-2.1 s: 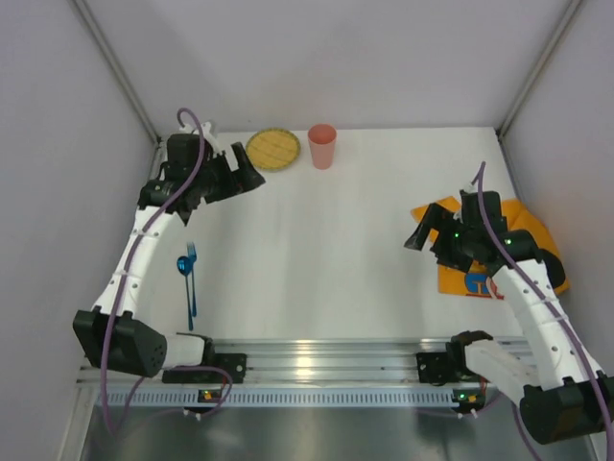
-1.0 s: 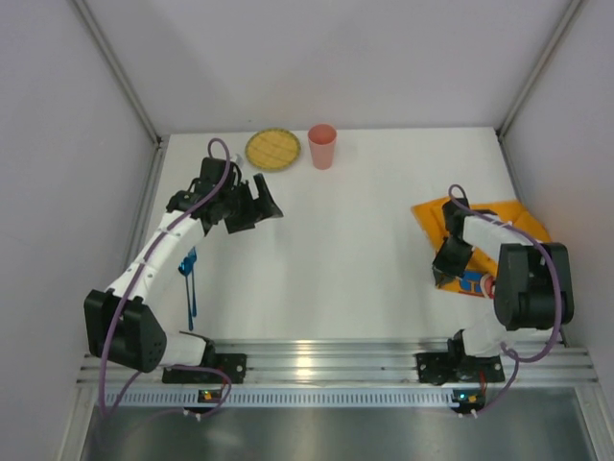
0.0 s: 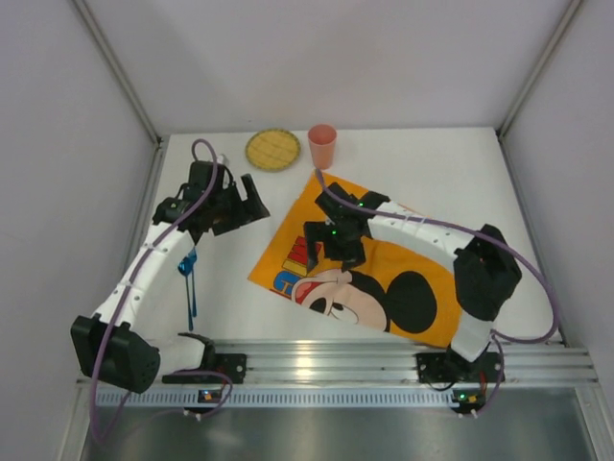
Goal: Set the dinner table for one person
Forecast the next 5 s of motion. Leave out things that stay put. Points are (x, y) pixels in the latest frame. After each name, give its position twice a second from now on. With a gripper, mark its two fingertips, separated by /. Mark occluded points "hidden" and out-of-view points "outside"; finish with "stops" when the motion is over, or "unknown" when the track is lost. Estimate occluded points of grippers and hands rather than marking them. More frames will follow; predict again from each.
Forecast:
orange Mickey Mouse placemat: (365, 261) (364, 258) (360, 254) (347, 246) (347, 247) (348, 249) (354, 256) stops
robot's left gripper: (240, 225)/(268, 214) (285, 230)/(311, 224) (285, 238)/(311, 233) (249, 257)/(276, 249) (260, 232)/(287, 223) (272, 222)/(300, 214) (273, 224)/(300, 216) (276, 212)/(302, 203) (226, 181)/(241, 160) (250, 163)/(257, 150) (260, 165)/(260, 165)
robot's right gripper: (309, 269)/(341, 268) (402, 245)/(433, 260) (389, 241)/(418, 252) (375, 225)/(404, 235) (403, 280)/(435, 291) (426, 288)/(426, 288) (422, 288)/(458, 303) (395, 226)/(425, 237) (387, 217)/(418, 230) (377, 183)/(407, 197) (335, 139)/(358, 155)

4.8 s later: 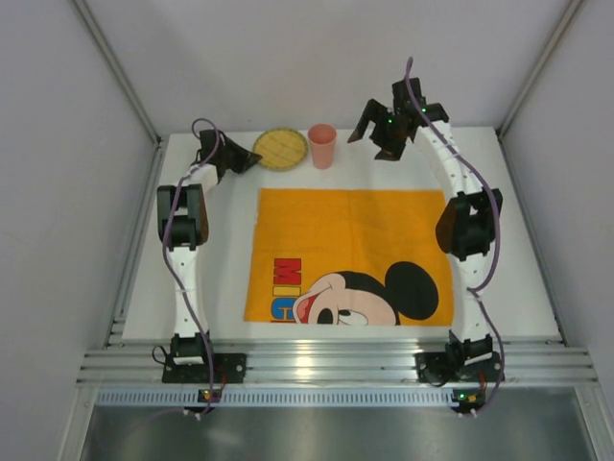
yellow woven plate: (280, 149) (271, 161) (307, 215) (332, 254) (335, 260) stops
pink cup: (322, 146) (322, 146) (322, 146) (327, 148) (339, 147) (383, 151) (422, 202) (420, 214) stops
blue spoon: hidden (187, 288) (187, 288) hidden hidden hidden (187, 288) (187, 288) (187, 288) (198, 282) (202, 258)
blue fork: hidden (193, 277) (193, 277) (193, 277) (193, 277) (193, 277) (193, 277) (193, 277) (193, 277) (199, 276) (200, 255)
robot's left gripper: (260, 159)/(260, 159) (250, 170)/(250, 169) (272, 215)/(272, 214) (307, 251)/(320, 243) (302, 258)/(323, 245) (299, 253)/(322, 242) (256, 232)/(280, 217) (198, 269)/(225, 249) (174, 278)/(202, 259) (184, 279)/(204, 267) (192, 242)/(193, 242)
robot's right gripper: (348, 143)/(373, 158) (317, 151)/(339, 167) (322, 139)/(343, 156) (331, 147)/(352, 161) (340, 157)/(342, 158) (404, 142)/(406, 144) (439, 223)/(441, 224) (434, 220)/(437, 221) (420, 213)/(451, 227) (424, 212)/(455, 227) (427, 215)/(459, 230)

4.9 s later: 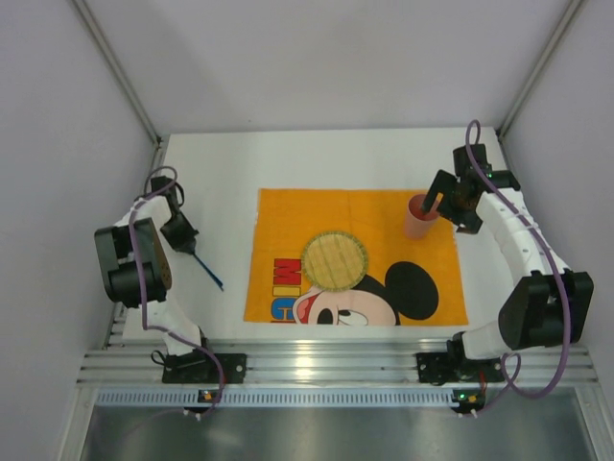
blue spoon: (200, 262) (212, 240) (217, 228) (213, 232) (215, 232) (217, 231) (238, 223) (287, 230) (365, 255) (392, 263) (392, 263)
blue fork: (198, 258) (209, 238) (216, 226) (212, 230) (211, 231) (202, 234) (197, 236) stops
robot's left gripper: (193, 252)/(193, 252) (210, 222)/(222, 215) (214, 231)/(218, 229) (210, 231)/(213, 230) (206, 219)/(214, 216) (213, 234)/(221, 230) (219, 224)/(219, 224) (326, 208)/(326, 208) (394, 256)/(394, 256) (360, 251)/(392, 248) (210, 242)/(239, 229)
robot's right gripper: (427, 214)/(458, 229) (427, 222)/(458, 236) (429, 221)/(460, 236) (432, 224)/(463, 239) (431, 232)/(462, 247) (433, 236)/(465, 250) (434, 240)/(467, 254) (436, 211)/(470, 230) (443, 241)/(478, 260) (440, 249)/(476, 267) (432, 251)/(466, 269)

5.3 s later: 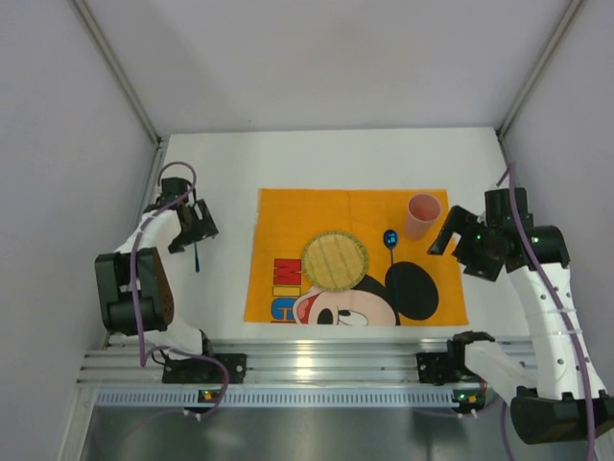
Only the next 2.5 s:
blue fork: (195, 236) (201, 232) (230, 229) (276, 243) (289, 258) (289, 258)
robot's left gripper: (185, 249)/(212, 237) (201, 231)/(201, 231) (231, 226)/(231, 226) (277, 247)/(277, 247) (265, 243)/(297, 239) (210, 234)/(244, 229)
robot's right gripper: (431, 251)/(465, 269) (432, 251)/(467, 269) (432, 245)/(467, 264) (434, 250)/(468, 268) (435, 255)/(471, 272) (456, 259)/(490, 278)

